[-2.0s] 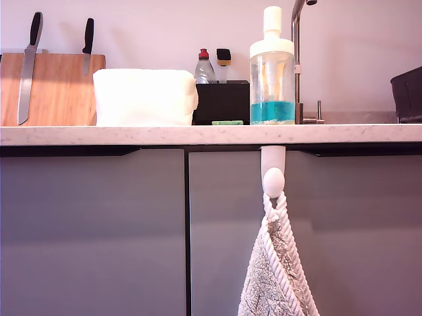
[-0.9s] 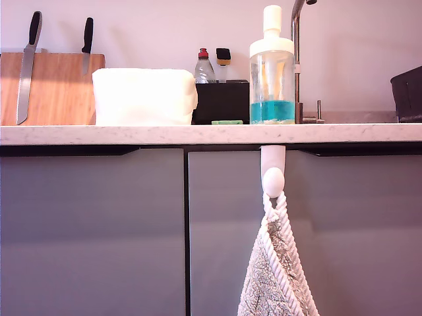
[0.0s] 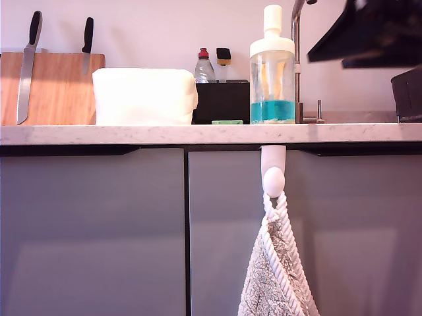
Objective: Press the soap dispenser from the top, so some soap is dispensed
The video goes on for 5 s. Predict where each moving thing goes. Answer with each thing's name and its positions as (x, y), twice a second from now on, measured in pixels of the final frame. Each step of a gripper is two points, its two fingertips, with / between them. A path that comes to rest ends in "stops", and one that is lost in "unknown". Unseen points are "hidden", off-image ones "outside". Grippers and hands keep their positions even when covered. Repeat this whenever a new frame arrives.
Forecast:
right gripper: (309, 57)/(342, 64) (275, 68)/(308, 76) (256, 92)/(289, 97) (251, 98)/(284, 102) stops

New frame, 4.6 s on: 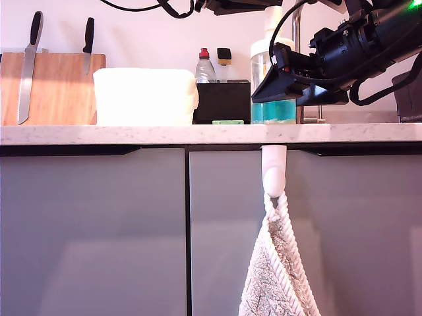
left gripper: (282, 2)/(279, 5) outside outside outside outside outside outside outside outside (37, 18)/(32, 21) (19, 24)/(15, 29)
right gripper: (252, 99)/(285, 102) (252, 99)/(285, 102) (252, 99)/(285, 102) (251, 100)/(282, 101) (253, 101)/(285, 103) (255, 115)/(289, 116) (259, 115)/(292, 117) (281, 93)/(311, 100) (328, 87)/(348, 94) (380, 75)/(392, 78) outside

